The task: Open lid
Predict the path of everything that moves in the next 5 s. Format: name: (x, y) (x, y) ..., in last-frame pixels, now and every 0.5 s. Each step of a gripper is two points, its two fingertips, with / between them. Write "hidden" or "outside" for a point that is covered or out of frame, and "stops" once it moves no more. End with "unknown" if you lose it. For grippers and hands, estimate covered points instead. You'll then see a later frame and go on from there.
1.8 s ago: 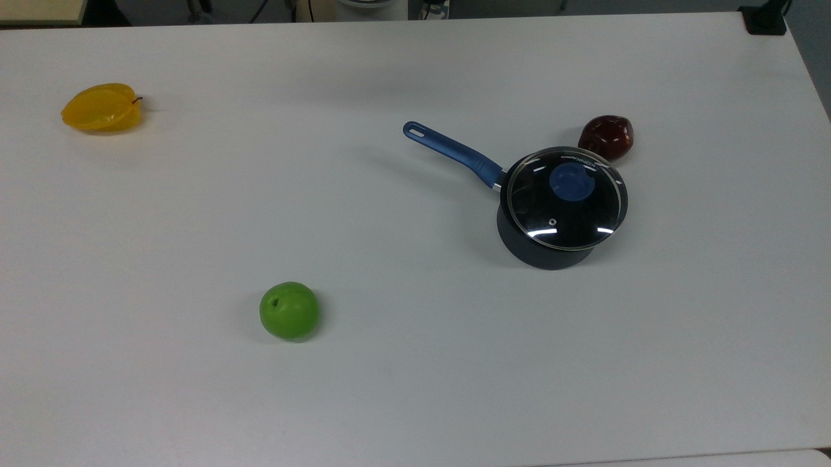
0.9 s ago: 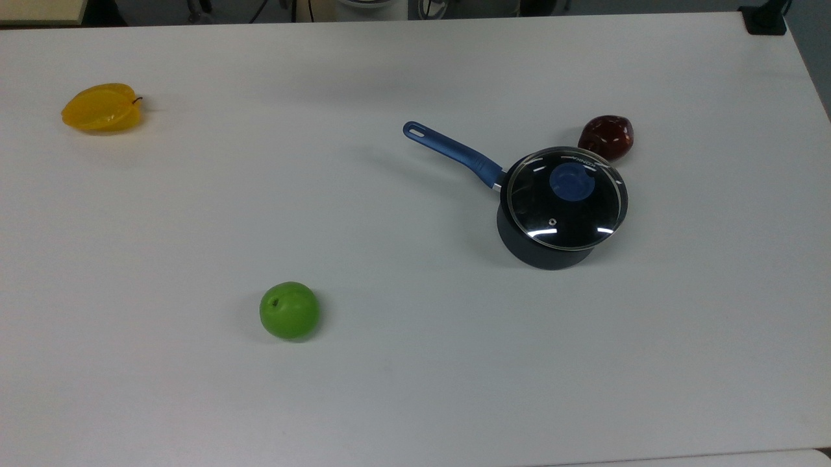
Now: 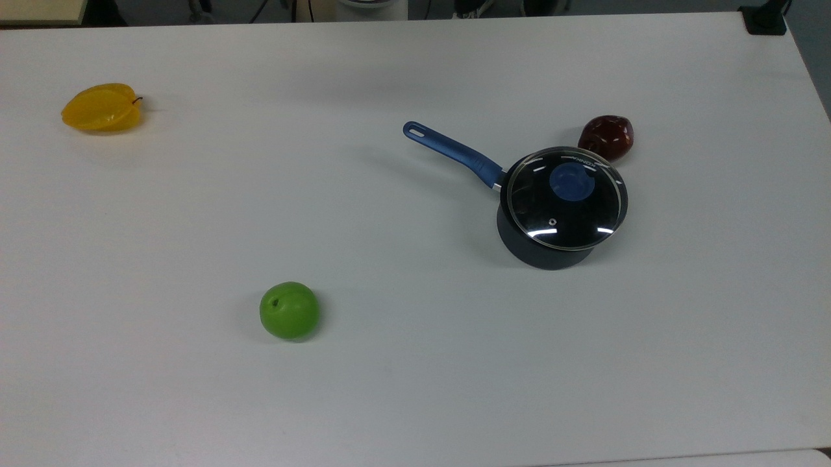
gripper: outside/(285, 9) outside/(286, 10) outside/(287, 11) (222, 1)/(285, 19) (244, 30)/(307, 43) (324, 88)/(393, 98) (459, 135)/(534, 133) (547, 168)/(621, 157) (559, 184)/(625, 172) (547, 189)/(609, 175) (543, 192)/(603, 178)

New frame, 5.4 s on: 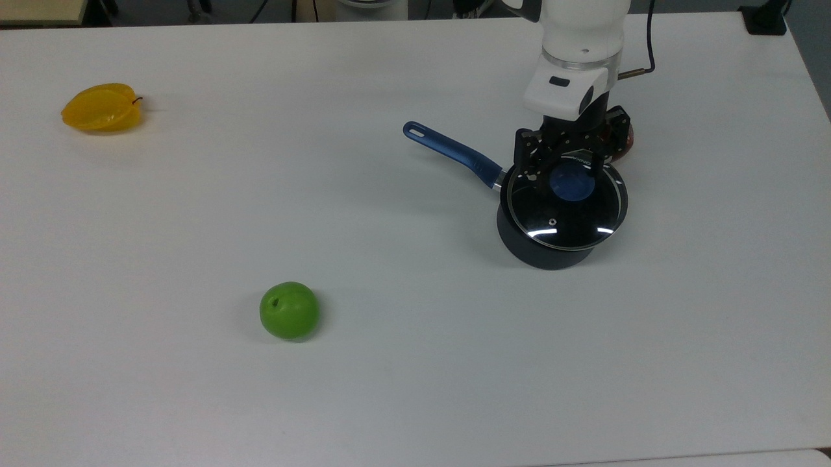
glass pot lid with blue knob: (566, 198) (561, 200) (560, 199) (553, 191) (492, 173) (391, 155) (332, 158) (325, 184) (331, 203) stops
gripper: (545, 193)/(601, 180) (552, 194)/(596, 184) (554, 194)/(595, 184) (559, 180)/(602, 170) (471, 158)/(518, 153) (365, 139)/(408, 141) (305, 139)/(344, 145) (307, 179)/(343, 185) (317, 198)/(353, 203) (308, 200)/(358, 209) (299, 136)/(355, 146)

